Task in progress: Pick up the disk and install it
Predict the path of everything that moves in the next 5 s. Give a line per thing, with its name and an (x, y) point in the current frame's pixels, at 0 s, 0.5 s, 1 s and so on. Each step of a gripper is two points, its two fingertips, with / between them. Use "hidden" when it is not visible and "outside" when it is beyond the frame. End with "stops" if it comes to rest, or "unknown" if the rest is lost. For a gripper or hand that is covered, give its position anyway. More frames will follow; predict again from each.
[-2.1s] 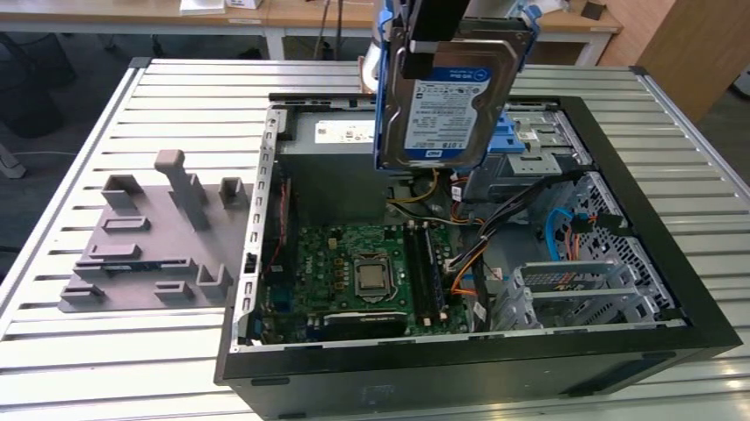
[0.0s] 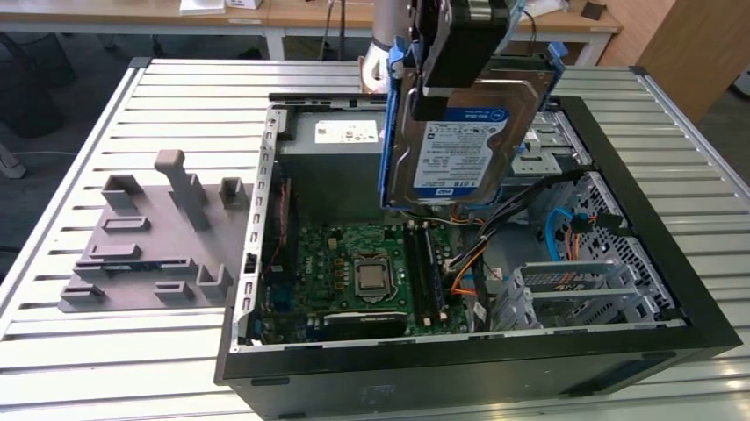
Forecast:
hard disk in blue caddy: (462, 136) (477, 139) (490, 144) (500, 152) (508, 161) (515, 168) (519, 172) (523, 176) (532, 185) (540, 194) (554, 198)
gripper: (422, 93)/(427, 117) (436, 99)/(442, 122) (451, 104)/(458, 128) (459, 113)/(466, 138) (466, 123)/(473, 149) (472, 131)/(481, 158) (478, 134)/(487, 161) (480, 140)/(488, 167) (485, 151)/(494, 178) (496, 157)/(506, 186) (511, 162)/(522, 190)

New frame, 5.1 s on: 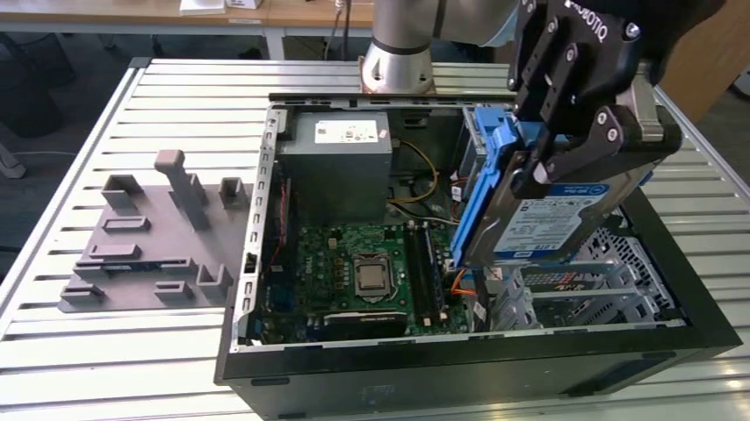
hard disk in blue caddy: (557, 199) (565, 201) (576, 203) (584, 205) (591, 207) (598, 212) (605, 214) (611, 215) (617, 216) (623, 217) (627, 220)
gripper: (514, 162)/(525, 190) (525, 164)/(537, 192) (538, 165)/(550, 193) (544, 166)/(557, 194) (552, 169)/(565, 197) (558, 173)/(572, 201) (568, 176)/(582, 204) (577, 177)/(591, 205) (588, 177)/(603, 205) (598, 178)/(613, 206) (601, 180)/(617, 208)

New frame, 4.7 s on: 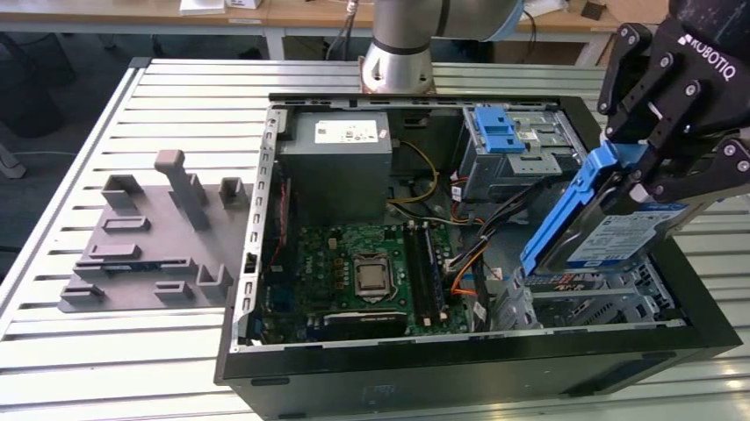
hard disk in blue caddy: (626, 218) (627, 221) (628, 224) (629, 227) (627, 231) (626, 234) (624, 237) (619, 239) (618, 240) (616, 243) (614, 246)
gripper: (600, 178)/(616, 206) (601, 181)/(616, 209) (603, 185)/(618, 213) (603, 189)/(619, 217) (602, 192)/(618, 220) (601, 196)/(617, 224) (598, 200)/(614, 228) (596, 204)/(611, 232) (593, 207)/(609, 235) (591, 211)/(606, 238) (588, 214)/(603, 242)

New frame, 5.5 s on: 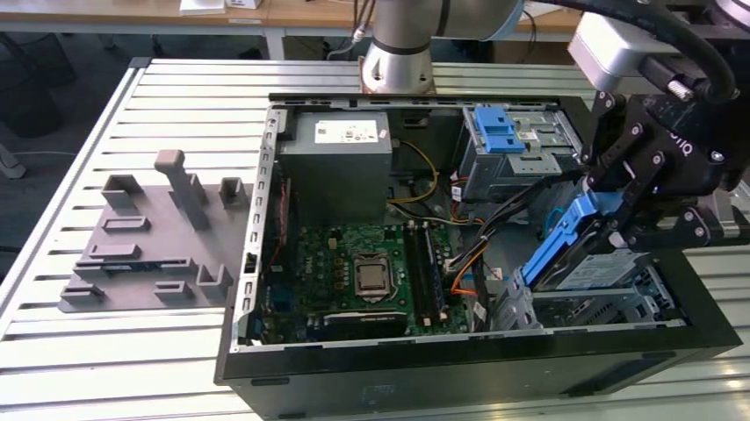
hard disk in blue caddy: (612, 249) (609, 253) (606, 257) (604, 260) (601, 263) (597, 266) (593, 270) (579, 283) (565, 297) stops
gripper: (585, 219)/(599, 246) (582, 223)/(595, 251) (579, 227)/(592, 254) (576, 232)/(589, 259) (572, 236)/(585, 263) (569, 240)/(581, 266) (567, 244)/(578, 270) (563, 243)/(578, 276) (562, 244)/(577, 277) (565, 252)/(573, 269) (569, 260)/(569, 261)

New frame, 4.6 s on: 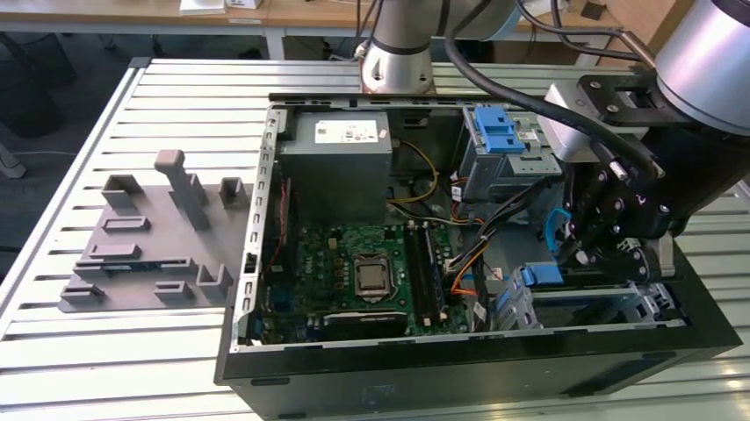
gripper: (567, 255)/(571, 266) (569, 260)/(569, 261) (566, 263)/(567, 264) (565, 264)/(566, 266) (567, 261)/(568, 263) (569, 260)/(570, 261) (575, 259)/(576, 261) (588, 258)/(589, 260) (599, 258)/(600, 260) (604, 256)/(605, 258) (611, 253)/(612, 255)

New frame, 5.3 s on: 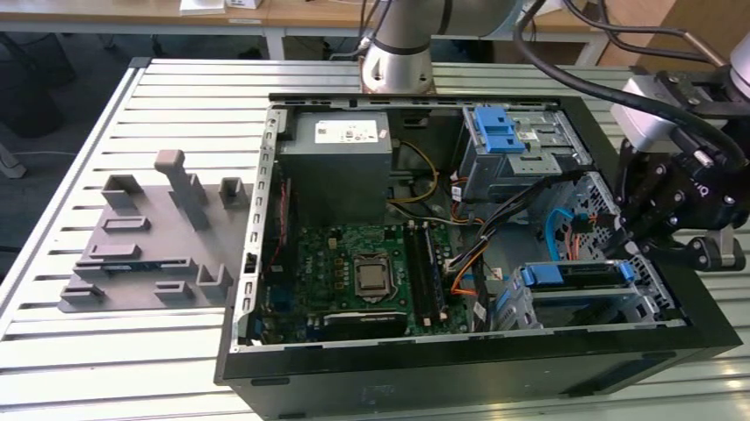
gripper: (615, 252)/(616, 254) (617, 251)/(618, 253) (619, 248)/(620, 250) (623, 243)/(624, 244) (624, 239)/(625, 241) (624, 238)/(624, 240) (624, 234)/(625, 236) (624, 230)/(624, 232) (622, 226)/(623, 228) (619, 223)/(620, 226) (612, 211)/(614, 218)

